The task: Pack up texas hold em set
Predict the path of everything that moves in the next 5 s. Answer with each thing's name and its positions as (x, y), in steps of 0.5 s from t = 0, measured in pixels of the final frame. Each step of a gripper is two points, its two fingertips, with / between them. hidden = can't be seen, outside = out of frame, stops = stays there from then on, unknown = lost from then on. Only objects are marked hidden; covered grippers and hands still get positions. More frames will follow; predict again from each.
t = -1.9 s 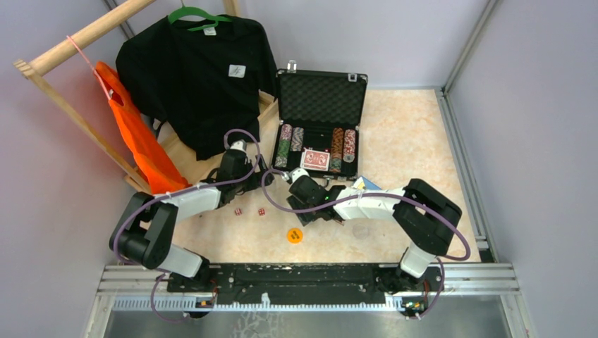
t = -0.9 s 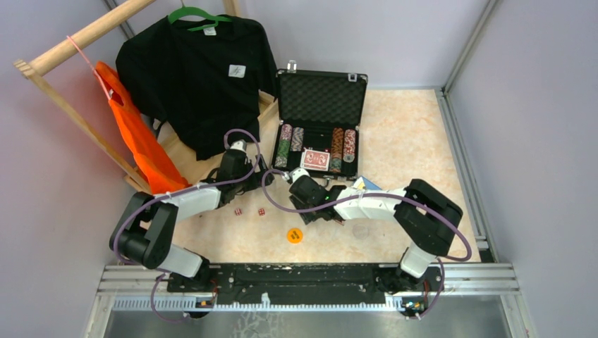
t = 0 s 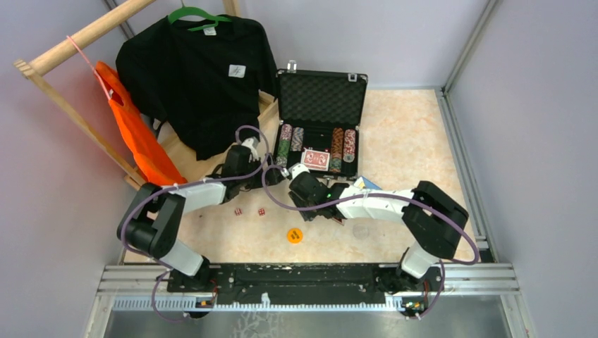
grey poker chip stack: hidden hidden hidden hidden hidden hidden hidden hidden (290, 136) (295, 145) (295, 150)
robot's left gripper: (265, 181)/(284, 177) (286, 188)/(302, 188) (299, 197)/(309, 196) (305, 205)/(311, 203) (308, 206)/(312, 205) (312, 206)/(312, 206) (311, 206)/(311, 206) (307, 179)/(307, 179) (292, 135)/(292, 135) (293, 144)/(293, 144) (296, 153)/(296, 153)
robot's right gripper: (303, 210)/(312, 204) (304, 205)/(312, 200) (306, 206)/(315, 200) (308, 207)/(316, 201) (307, 208)/(316, 202) (307, 209)/(316, 203) (306, 211)/(320, 201) (316, 184)/(329, 175) (308, 175)/(321, 165) (315, 174)/(328, 166) (316, 175)/(329, 167)

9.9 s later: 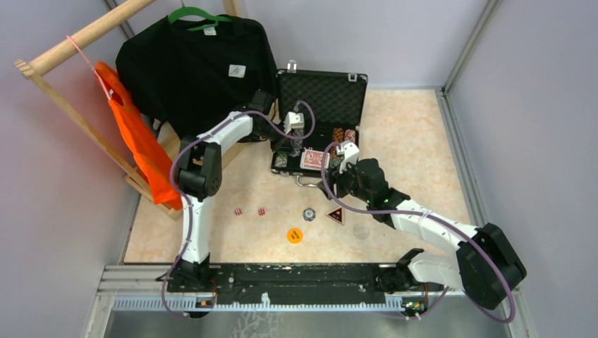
black poker case: (319, 125) (319, 125) (322, 115) (323, 114) (324, 113) (324, 112) (324, 112) (324, 112) (324, 112) (324, 112) (326, 117)
red card deck: (315, 160) (315, 160) (312, 151) (311, 149) (311, 148) (310, 147) (310, 147) (310, 147) (310, 147) (310, 147) (313, 152)
grey poker chip stack: (295, 150) (295, 150) (295, 137) (295, 135) (294, 134) (294, 134) (294, 134) (294, 134) (294, 134) (294, 134) (296, 141)
robot's left gripper: (295, 151)/(295, 151) (294, 151)/(294, 151) (294, 136)/(294, 136) (294, 132)/(294, 132) (293, 129)/(296, 138) (293, 118)/(298, 131) (294, 113)/(299, 127) (272, 95)/(285, 104) (259, 106)/(273, 111) (262, 116)/(274, 121) (261, 116)/(274, 121)
robot's right gripper: (318, 183)/(331, 176) (318, 184)/(331, 177) (318, 184)/(331, 177) (319, 186)/(331, 179) (318, 187)/(330, 180) (318, 186)/(330, 179) (318, 186)/(330, 179) (334, 150)/(346, 151) (338, 160)/(350, 162) (341, 167)/(348, 168) (344, 167)/(345, 167)

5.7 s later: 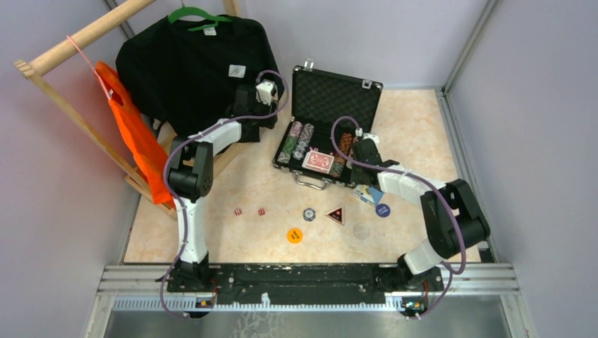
black poker case: (328, 126) (338, 134) stops
red card deck: (319, 162) (331, 171) stops
grey poker chip stack: (299, 152) (309, 163) (309, 163) (309, 163) (309, 163) hidden hidden hidden hidden (309, 162) (309, 162)
blue card box: (368, 192) (384, 199) stops
blue round blind button: (382, 210) (398, 218) stops
robot's left gripper: (263, 115)/(277, 119) (266, 114)/(280, 118) (265, 124)/(279, 127) (249, 141)/(265, 143) (245, 157)/(261, 157) stops
robot's right gripper: (357, 177)/(358, 177) (372, 183)/(373, 183) (360, 169)/(375, 170) (326, 152)/(327, 151) (310, 164)/(310, 164) (304, 168)/(304, 168) (306, 174)/(306, 174) (308, 174)/(308, 174) (309, 169)/(309, 169) (311, 167)/(311, 167) (312, 165)/(312, 165)

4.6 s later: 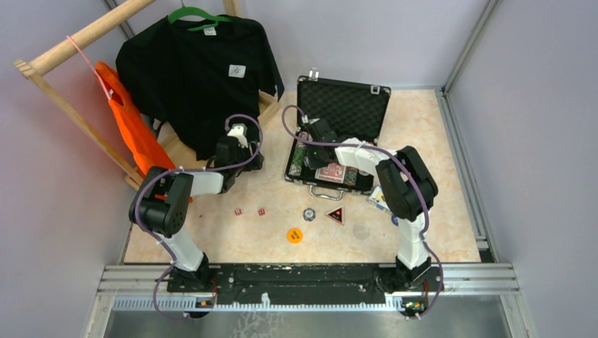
robot's left gripper: (247, 158)/(262, 157) (247, 158)/(263, 157) (248, 159)/(263, 158) (248, 159)/(263, 158) (248, 159)/(264, 158) (248, 157)/(266, 156) (245, 157)/(268, 152) (241, 173)/(263, 166) stops
robot's right gripper: (312, 166)/(312, 166) (311, 165)/(311, 165) (308, 165)/(308, 165) (309, 162)/(309, 161) (308, 158)/(308, 158) (300, 151)/(311, 147) (307, 213)/(322, 203) (305, 217)/(319, 207) (301, 215)/(315, 206) (300, 219)/(314, 210) (303, 217)/(311, 211)

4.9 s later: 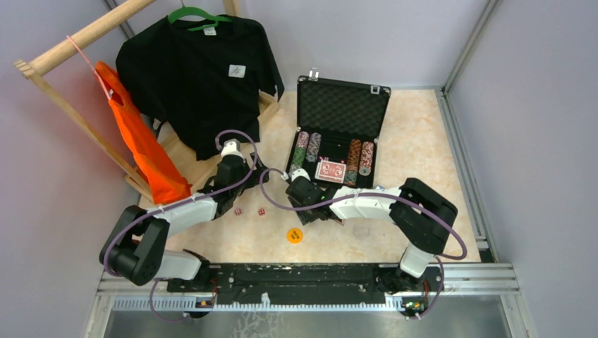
robot's left gripper: (245, 175)/(267, 169) (246, 175)/(268, 169) (260, 171)/(281, 168) (287, 180)/(299, 179) (303, 193)/(309, 191) (308, 197)/(312, 195) (312, 196)/(313, 195) (314, 195)/(314, 195) (312, 173)/(312, 173) (305, 141)/(305, 141) (310, 143)/(310, 143)
robot's right gripper: (303, 217)/(311, 211) (302, 214)/(311, 209) (305, 209)/(314, 204) (306, 201)/(315, 196) (308, 200)/(317, 195) (309, 200)/(318, 195) (310, 201)/(318, 195) (310, 201)/(319, 195) (319, 192)/(333, 185) (329, 185)/(344, 178) (329, 188)/(344, 181)

